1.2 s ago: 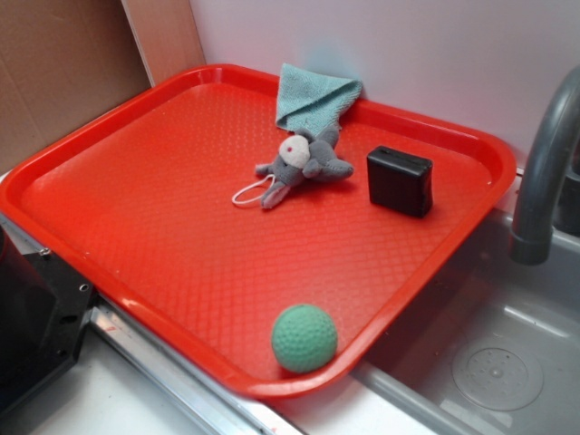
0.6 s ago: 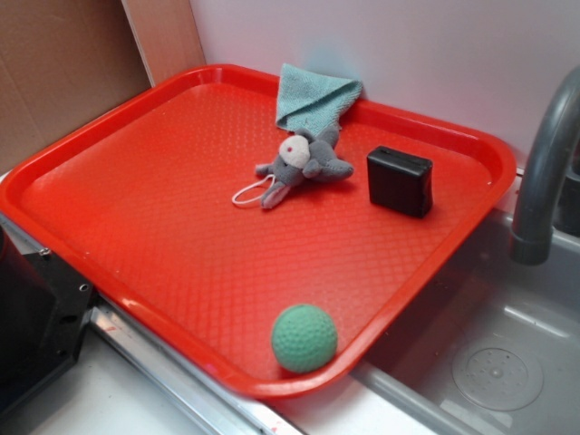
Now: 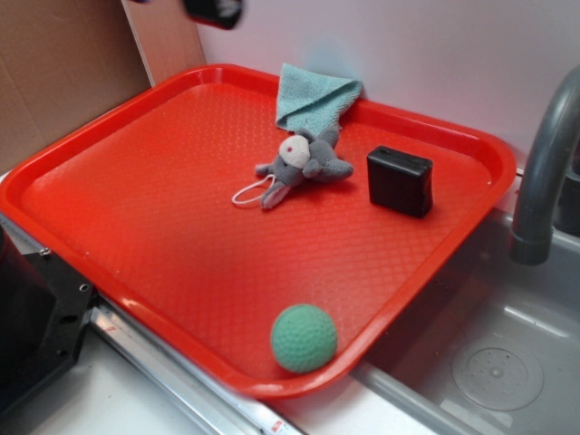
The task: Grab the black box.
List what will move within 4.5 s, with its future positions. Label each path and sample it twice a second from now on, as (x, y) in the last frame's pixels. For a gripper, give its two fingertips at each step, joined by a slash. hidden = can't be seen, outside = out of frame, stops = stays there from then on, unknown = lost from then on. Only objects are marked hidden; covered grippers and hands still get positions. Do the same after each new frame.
black box: (400, 181) (400, 181) (400, 181) (400, 181) (400, 181) (400, 181) (400, 181) (401, 181) (394, 156) (280, 35)
robot's right gripper: (157, 9)/(223, 25) outside outside (270, 15)/(334, 34) (349, 76)/(392, 100) (397, 101)/(390, 140) (412, 132)/(382, 177) (410, 171)/(383, 209) (414, 181)/(399, 205) (287, 37)/(290, 64)

